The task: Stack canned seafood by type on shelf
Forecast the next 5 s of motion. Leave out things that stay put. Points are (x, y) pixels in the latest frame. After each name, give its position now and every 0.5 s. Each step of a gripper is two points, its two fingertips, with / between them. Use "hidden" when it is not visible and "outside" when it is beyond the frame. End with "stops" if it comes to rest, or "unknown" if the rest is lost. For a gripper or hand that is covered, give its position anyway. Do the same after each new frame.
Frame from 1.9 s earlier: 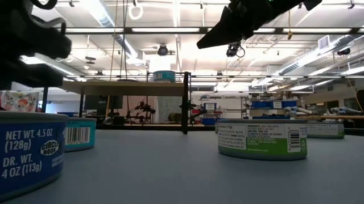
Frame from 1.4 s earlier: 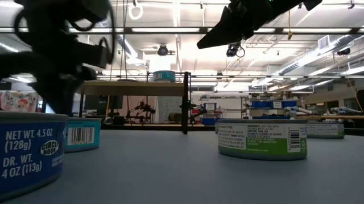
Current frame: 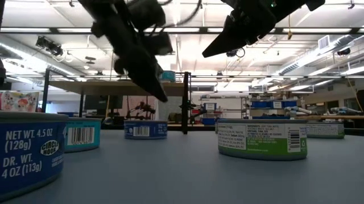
dark blue tuna can: (146, 130) (146, 130) (146, 130) (147, 130) (149, 130) (146, 112) (147, 83) (141, 74) (135, 64) (131, 64) (130, 76)
robot's left gripper: (165, 101)/(165, 101) (150, 104)/(145, 105) (151, 110)/(145, 113) (148, 126)/(142, 131) (144, 127)/(144, 127) (144, 110)/(144, 110) (144, 73)/(144, 73) (146, 47)/(146, 47) (138, 46)/(138, 46) (131, 61)/(131, 61) (135, 72)/(135, 72)

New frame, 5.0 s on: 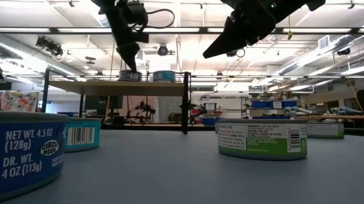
robot's left gripper: (135, 72)/(135, 72) (133, 73)/(133, 73) (133, 73)/(133, 73) (133, 73)/(133, 73) (137, 68)/(138, 69) (144, 48)/(145, 48) (155, 29)/(155, 29) (156, 32)/(156, 32) (147, 51)/(147, 51) stops
robot's right gripper: (205, 56)/(205, 56) (205, 56)/(205, 56) (205, 56)/(205, 56) (204, 56)/(204, 56) (204, 56)/(204, 56) (200, 51)/(200, 51) (199, 50)/(199, 50) (219, 56)/(219, 56) (242, 81)/(242, 81) (252, 88)/(252, 88) (258, 102)/(258, 102)

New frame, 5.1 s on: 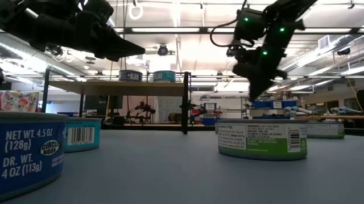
green and white tuna can: (229, 129) (229, 129) (229, 129) (229, 129) (229, 129) (229, 129) (229, 129) (222, 130) (209, 131) stops
robot's left gripper: (144, 51)/(144, 51) (155, 61)/(155, 61) (157, 65)/(157, 65) (157, 65)/(157, 65) (157, 64)/(157, 64) (157, 65)/(156, 65) (156, 66)/(156, 66) (156, 67)/(156, 67) (156, 64)/(156, 64) (161, 76)/(160, 76) (176, 93)/(174, 93)
robot's right gripper: (249, 102)/(250, 102) (232, 98)/(232, 98) (236, 111)/(236, 111) (227, 104)/(228, 104) (220, 103)/(220, 103) (229, 122)/(229, 122) (236, 126)/(236, 126) (228, 126)/(228, 126) (213, 121)/(213, 121) (213, 101)/(213, 101) (236, 90)/(236, 90)

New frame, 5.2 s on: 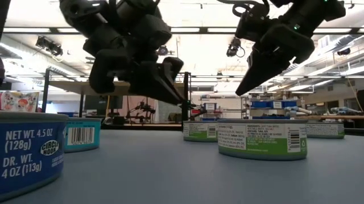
green and white tuna can: (206, 131) (206, 131) (206, 131) (201, 126) (201, 130) (202, 130) (202, 130) (204, 127) (207, 121) (210, 115) (211, 113)
robot's left gripper: (182, 102)/(178, 103) (190, 120)/(184, 125) (189, 123)/(186, 126) (194, 114)/(194, 114) (202, 93)/(202, 93) (189, 104)/(188, 104) (193, 122)/(188, 126) (191, 126)/(191, 127) (203, 108)/(203, 108) (212, 96)/(212, 96) (213, 95)/(213, 95)
robot's right gripper: (238, 94)/(238, 94) (235, 92)/(235, 92) (234, 91)/(234, 91) (234, 91)/(234, 91) (236, 81)/(234, 81) (229, 115)/(223, 103) (228, 113)/(222, 103) (227, 112)/(222, 103) (226, 110)/(221, 97) (229, 124)/(223, 104) (218, 120)/(216, 105)

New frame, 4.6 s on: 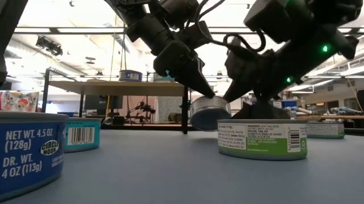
green and white tuna can: (210, 113) (211, 112) (211, 99) (209, 82) (205, 80) (203, 79) (202, 79) (202, 79) (200, 82) (187, 67) (156, 48)
robot's left gripper: (213, 95)/(213, 95) (214, 93)/(214, 93) (214, 77)/(211, 77) (204, 66)/(198, 71) (201, 72)/(196, 77) (199, 71)/(193, 77) (198, 72)/(195, 76) (198, 72)/(194, 76) (196, 74)/(192, 78) (190, 61)/(187, 64) (154, 38)/(152, 42)
robot's right gripper: (227, 126)/(222, 105) (217, 117)/(216, 106) (216, 102)/(216, 92) (213, 80)/(214, 73) (209, 82)/(209, 75) (207, 81)/(208, 74) (206, 80)/(207, 74) (206, 80)/(207, 73) (207, 80)/(211, 67) (209, 72)/(213, 60) (210, 73)/(214, 61)

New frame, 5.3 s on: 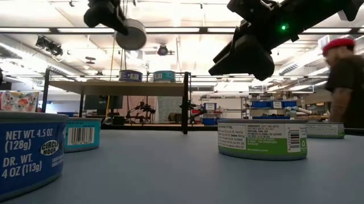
green and white tuna can: (131, 35) (103, 35) (96, 41) (97, 57) (95, 66) (96, 69) (97, 71) (98, 73) stops
robot's left gripper: (129, 29)/(128, 34) (100, 28)/(99, 33) (95, 36)/(95, 40) (97, 53)/(96, 58) (96, 62)/(95, 67) (99, 68)/(98, 73) (101, 65)/(100, 73) (100, 65)/(100, 73) (101, 64)/(100, 72) (99, 66)/(99, 73) (97, 60)/(97, 67)

